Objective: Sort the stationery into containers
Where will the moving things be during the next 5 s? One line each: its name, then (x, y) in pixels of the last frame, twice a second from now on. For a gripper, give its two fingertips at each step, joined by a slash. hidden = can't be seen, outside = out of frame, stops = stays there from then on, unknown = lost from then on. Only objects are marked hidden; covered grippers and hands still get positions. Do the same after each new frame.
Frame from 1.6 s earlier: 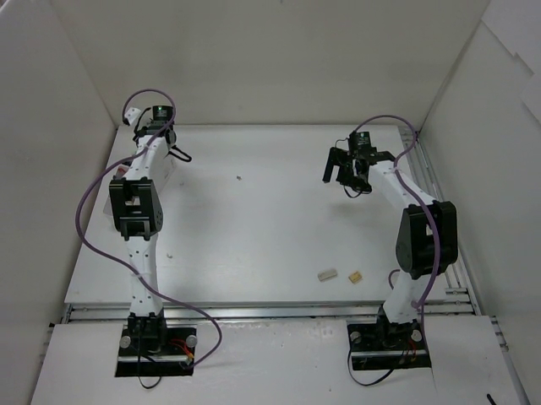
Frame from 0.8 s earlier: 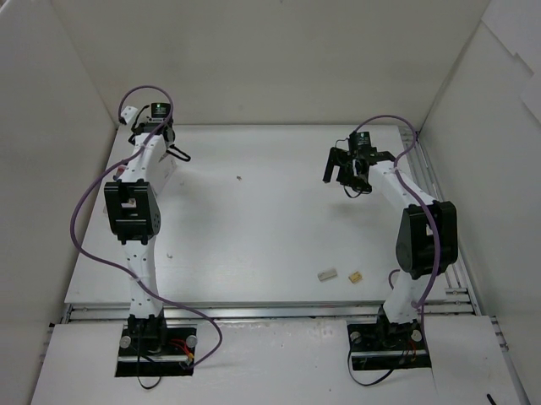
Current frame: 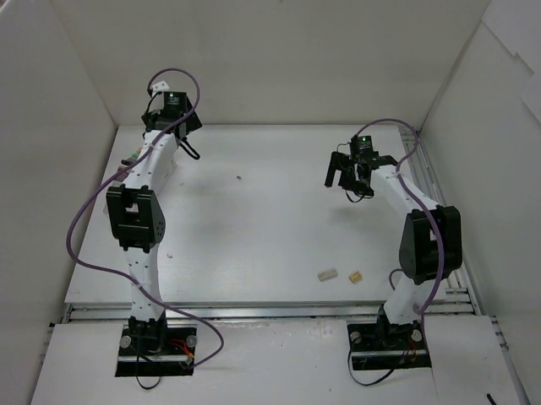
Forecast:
robot's left gripper: (166, 137)/(190, 125) (157, 142)/(182, 129) (200, 153)/(228, 154) (282, 211)/(298, 234) (322, 256)/(330, 280) (327, 265)/(329, 272) (294, 236)/(296, 238) (142, 207)/(143, 205) (112, 209)/(114, 207) (115, 211)/(118, 206) (113, 208)/(132, 184)
robot's right gripper: (328, 185)/(354, 192) (335, 200)/(361, 208) (341, 224)/(367, 235) (356, 241)/(381, 259) (374, 233)/(397, 255) (378, 232)/(402, 253) (380, 230)/(405, 250) (376, 221)/(402, 239) (372, 216)/(399, 231) (373, 216)/(400, 231) (360, 240)/(387, 255)

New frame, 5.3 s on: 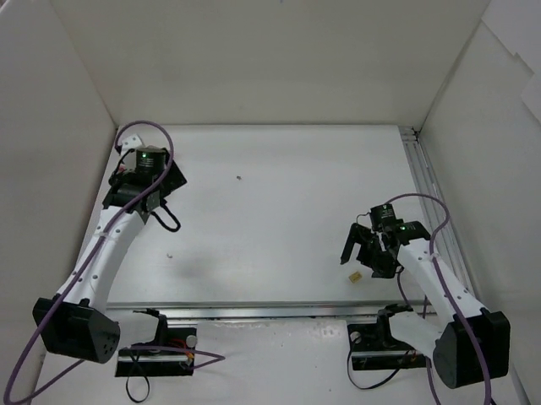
small yellow eraser: (355, 277) (354, 276) (341, 264) (309, 229) hidden hidden hidden hidden hidden hidden hidden
robot's left gripper: (145, 195)/(173, 178) (170, 196)/(202, 188) (157, 190)/(191, 181) (231, 192)/(256, 200) (267, 203)/(285, 210) (274, 204)/(285, 207) (273, 200)/(284, 203) (284, 190)/(284, 190) (278, 188)/(282, 190) (281, 185)/(282, 185) (253, 175)/(254, 175)
robot's right gripper: (342, 263)/(370, 275) (339, 271)/(357, 279) (345, 269)/(348, 271) (303, 231)/(305, 228) (286, 218)/(288, 215) (282, 211)/(284, 208) (280, 206)/(282, 203) (275, 193)/(278, 190) (275, 192)/(277, 189) (274, 187)/(278, 183) (267, 185)/(288, 163)

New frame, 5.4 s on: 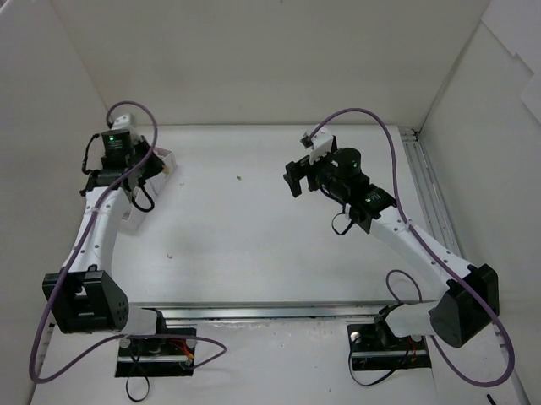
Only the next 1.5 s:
small yellow eraser: (165, 169) hidden (113, 202) (119, 214)
robot's left gripper: (164, 164)/(165, 164) (99, 193)/(99, 192) (107, 199)/(107, 198) (105, 203)/(115, 193)
robot's right gripper: (285, 175)/(310, 158) (302, 173)/(329, 163) (309, 176)/(336, 167) (313, 176)/(341, 167)

